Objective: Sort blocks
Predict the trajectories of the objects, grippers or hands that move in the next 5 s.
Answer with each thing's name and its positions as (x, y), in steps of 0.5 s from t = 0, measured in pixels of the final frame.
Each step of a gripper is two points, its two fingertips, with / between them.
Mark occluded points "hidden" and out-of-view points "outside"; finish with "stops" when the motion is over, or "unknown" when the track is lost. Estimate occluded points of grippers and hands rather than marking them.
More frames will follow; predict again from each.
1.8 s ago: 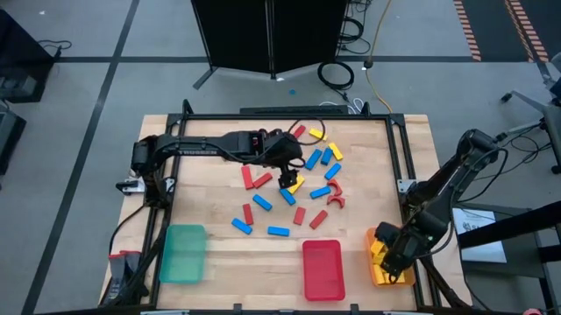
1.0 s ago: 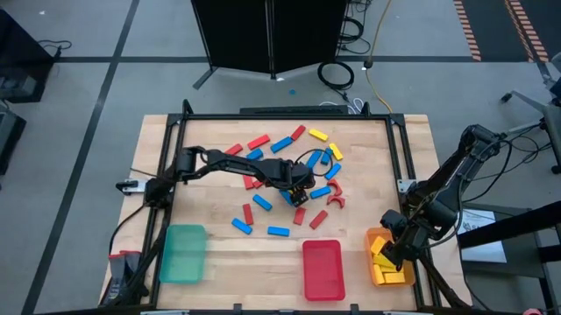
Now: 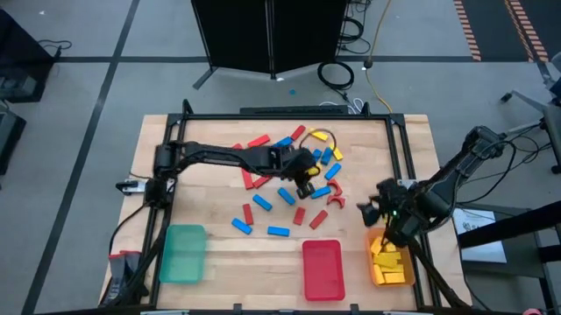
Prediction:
yellow rectangular block: (311, 171) (332, 145) (342, 151) (342, 151) (342, 156) (342, 155) (343, 155) (343, 155) hidden hidden hidden
robot's left gripper: (309, 170)/(311, 175) (329, 146)/(331, 152) (340, 154)/(340, 161) (342, 155)/(341, 163) (342, 158)/(342, 166) (342, 157)/(342, 166) (342, 159)/(342, 167) (342, 159)/(341, 169) (326, 152)/(327, 172) (317, 145)/(319, 164) (315, 140)/(318, 159)
robot's right gripper: (356, 201)/(368, 195) (352, 150)/(363, 142) (357, 146)/(366, 128) (344, 156)/(350, 137) (350, 161)/(352, 141) (336, 163)/(340, 143) (336, 156)/(340, 139) (335, 155)/(337, 148) (359, 170)/(361, 164) (373, 248)/(374, 243) (387, 243)/(389, 238)

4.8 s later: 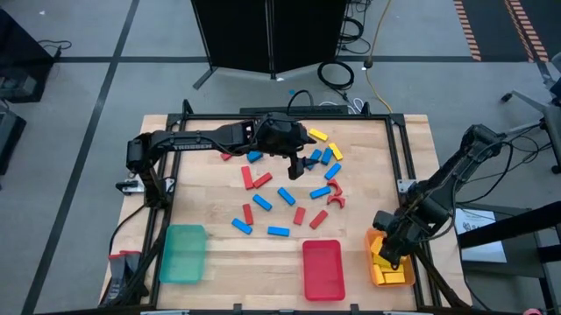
robot's left gripper: (316, 142)/(319, 161) (315, 140)/(318, 159) (314, 130)/(317, 147) (310, 92)/(322, 102) (303, 89)/(312, 100) (320, 93)/(321, 94) (300, 91)/(300, 91) (263, 92)/(263, 92) (254, 102)/(255, 102) (252, 100)/(252, 100) (247, 101)/(247, 102)
robot's right gripper: (384, 248)/(386, 243) (385, 247)/(391, 235) (383, 251)/(389, 238) (380, 246)/(386, 234) (381, 242)/(388, 230) (370, 229)/(378, 218) (361, 147)/(367, 145) (333, 131)/(342, 124) (322, 131)/(329, 120) (331, 140)/(336, 129) (342, 141)/(346, 131)

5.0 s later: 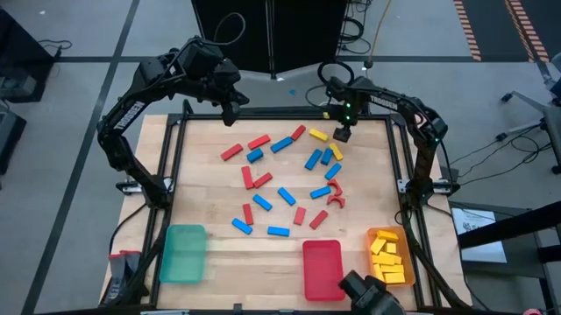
yellow rectangular block: (336, 151) (336, 151) (336, 151) hidden hidden (358, 147) (369, 174) (379, 203) (381, 226) (382, 243) (383, 244)
robot's right gripper: (342, 141)/(346, 131) (342, 158)/(348, 148) (338, 154)/(345, 145) (333, 153)/(340, 145) (337, 155)/(340, 153) (355, 154)/(358, 151) (389, 185)/(392, 182) (380, 219)/(383, 216) (388, 244)/(390, 240) (380, 249)/(388, 235) (343, 151)/(353, 140)

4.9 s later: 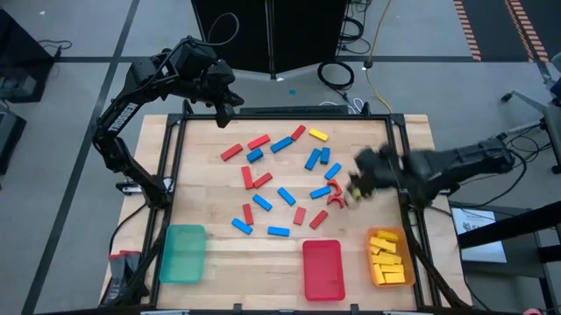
robot's left gripper: (242, 102)/(242, 103) (239, 106)/(239, 106) (238, 108)/(238, 108) (237, 107)/(237, 107) (235, 107)/(235, 107) (234, 106)/(234, 107) (234, 106)/(234, 106) (239, 100)/(239, 101) (259, 89)/(260, 89) (315, 122)/(315, 122) (339, 128)/(339, 128)
robot's right gripper: (347, 169)/(358, 158) (330, 135)/(336, 124) (319, 128)/(323, 117) (321, 133)/(325, 123) (327, 127)/(328, 124) (310, 116)/(310, 116) (323, 137)/(323, 137) (327, 133)/(327, 133) (339, 139)/(339, 139) (369, 127)/(369, 127) (377, 127)/(377, 127)

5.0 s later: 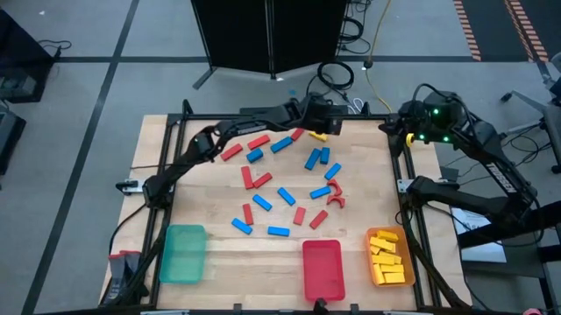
red arch block: (335, 187) (335, 187) (335, 187) (335, 187) (335, 187) hidden hidden hidden hidden (330, 214) (327, 233)
robot's left gripper: (339, 128)/(339, 128) (298, 105)/(298, 105) (287, 108)/(287, 108) (308, 126)/(308, 126) (320, 114)/(320, 114) (248, 97)/(248, 98) (227, 108)/(227, 109) (225, 110)/(226, 111) stops
robot's right gripper: (377, 127)/(377, 127) (377, 128)/(377, 128) (378, 128)/(378, 128) (378, 128)/(378, 128) (365, 135)/(365, 135) (346, 165)/(347, 158) (331, 180)/(337, 169) (336, 186)/(341, 176) (337, 174)/(337, 173) (333, 211)/(333, 210) (323, 241)/(322, 240)

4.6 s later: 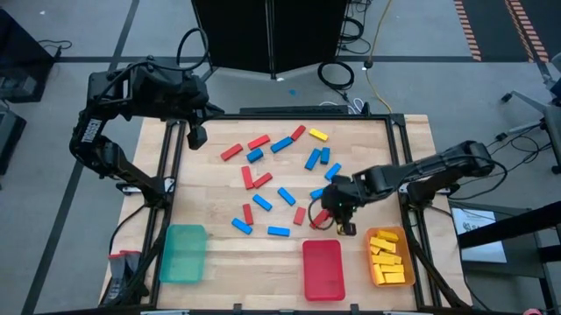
red arch block: (330, 214) (327, 238) (326, 254) (326, 255) (326, 255) (326, 255) (326, 255) (326, 255) (326, 255) hidden (326, 255)
red arch block: hidden hidden (336, 201) hidden (336, 201) hidden hidden (312, 210) (314, 260) (316, 274) (316, 276)
robot's right gripper: (330, 217)/(330, 216) (323, 247)/(322, 245) (325, 262)/(324, 254) (329, 210)/(328, 196) (338, 201)/(339, 188) (336, 201)/(337, 193) (327, 188)/(327, 187) (311, 212)/(310, 210) (322, 264)/(321, 262) (318, 267)/(316, 261) (326, 232)/(325, 226)

